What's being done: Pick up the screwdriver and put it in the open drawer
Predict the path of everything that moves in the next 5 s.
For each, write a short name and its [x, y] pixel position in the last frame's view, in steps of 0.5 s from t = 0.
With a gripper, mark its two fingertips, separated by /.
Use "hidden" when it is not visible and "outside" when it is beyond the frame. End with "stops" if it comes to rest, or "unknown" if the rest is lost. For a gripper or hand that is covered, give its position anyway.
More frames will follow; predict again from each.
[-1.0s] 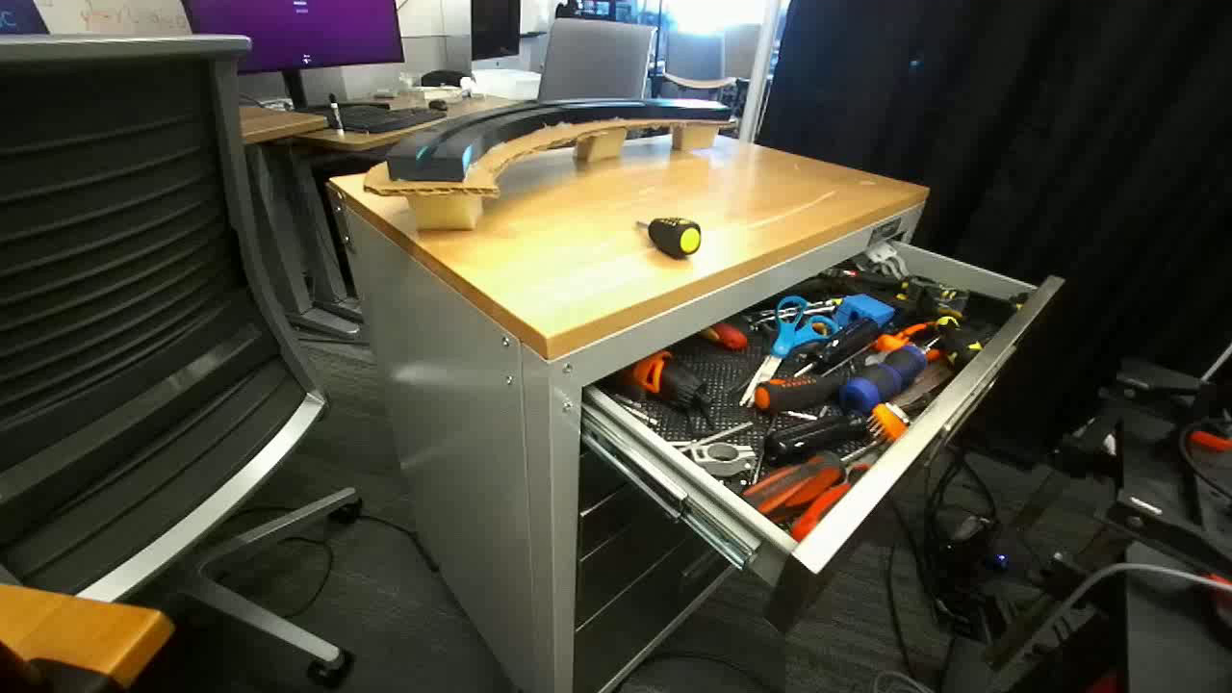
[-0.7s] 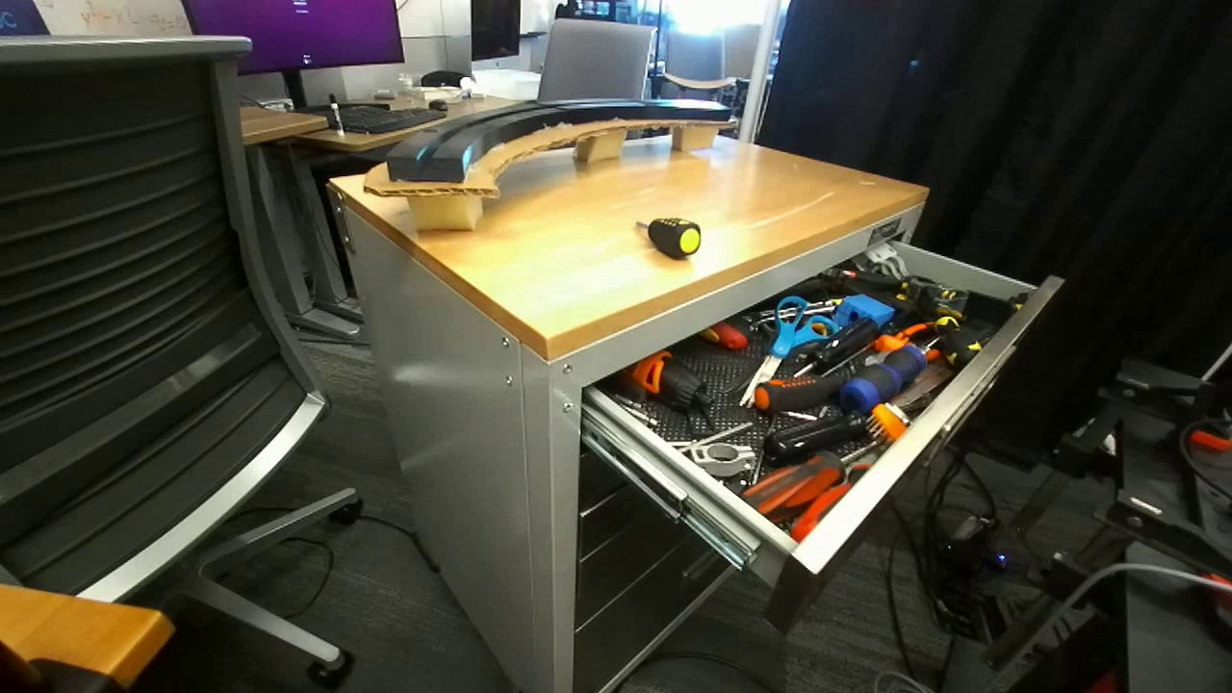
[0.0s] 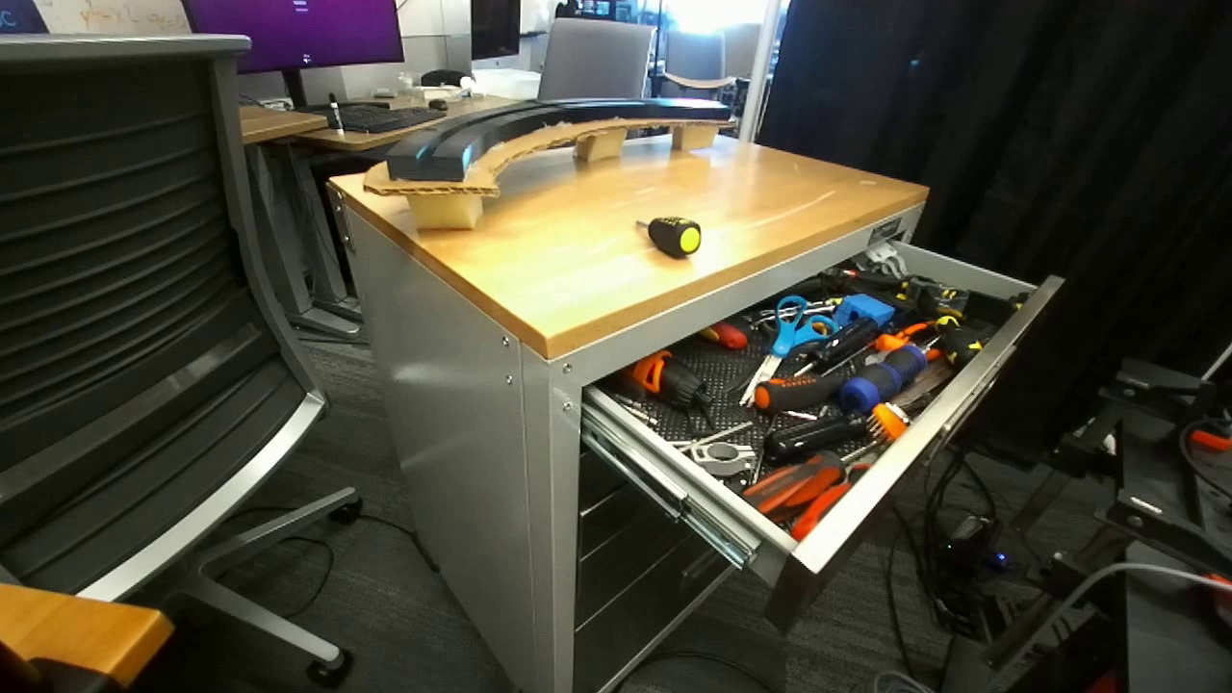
black and yellow stubby screwdriver: [672, 237] [672, 237] [672, 237] [672, 237] [672, 237] [672, 237] [672, 237] [676, 236] [716, 234] [782, 268] [745, 346]
gripper: outside outside outside outside [908, 44]/[877, 46] [790, 198]/[760, 197] [715, 229]/[684, 234] [685, 255]/[668, 274] [731, 278]/[730, 282] [848, 244]/[849, 247] [890, 232]/[898, 251]

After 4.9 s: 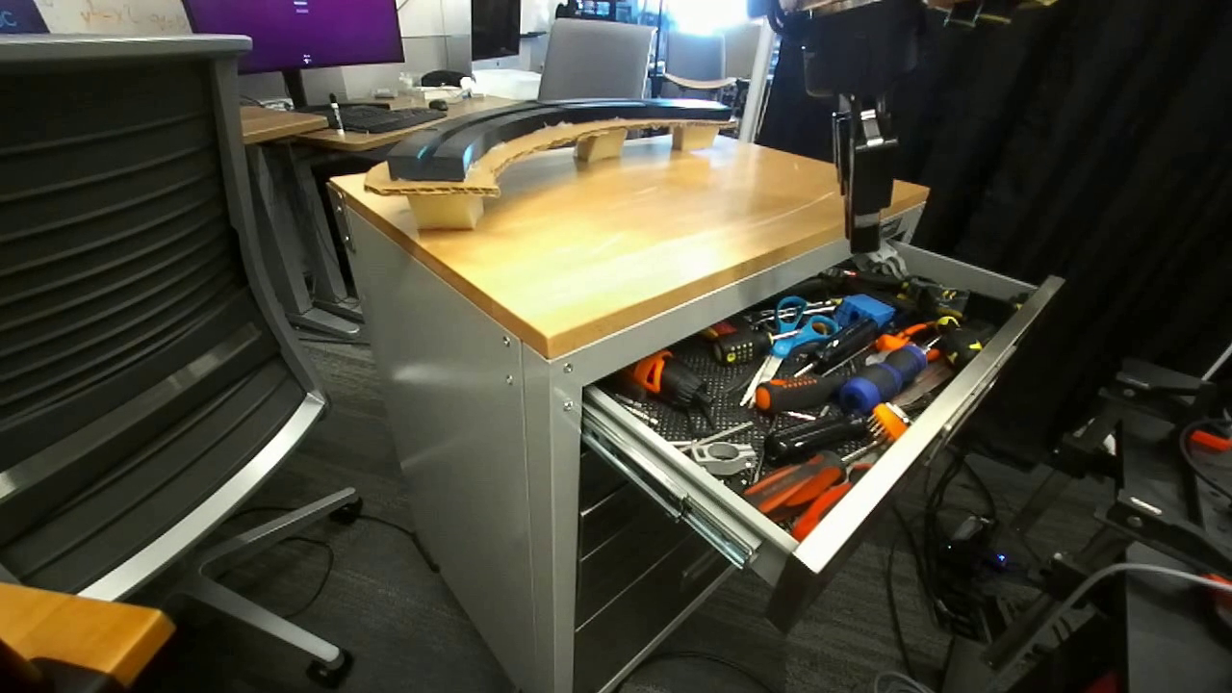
black and yellow stubby screwdriver: [745, 346] [745, 346] [745, 346] [740, 345] [727, 339] [718, 335] hidden hidden hidden hidden hidden
metal tool drawer with black front: [816, 395] [816, 395] [816, 395] [811, 392] [794, 384] [761, 368] [696, 335] [659, 317] [655, 315] stops
gripper: [857, 237]/[863, 250] [992, 207]/[988, 244] [1063, 273]/[1024, 305] [1088, 334]/[1047, 353] [1054, 357]/[1046, 365] [987, 341]/[987, 341] [904, 314]/[904, 314] [856, 310]/[856, 310] [843, 296]/[843, 297] [826, 280]/[827, 282] [821, 265]/[830, 293]

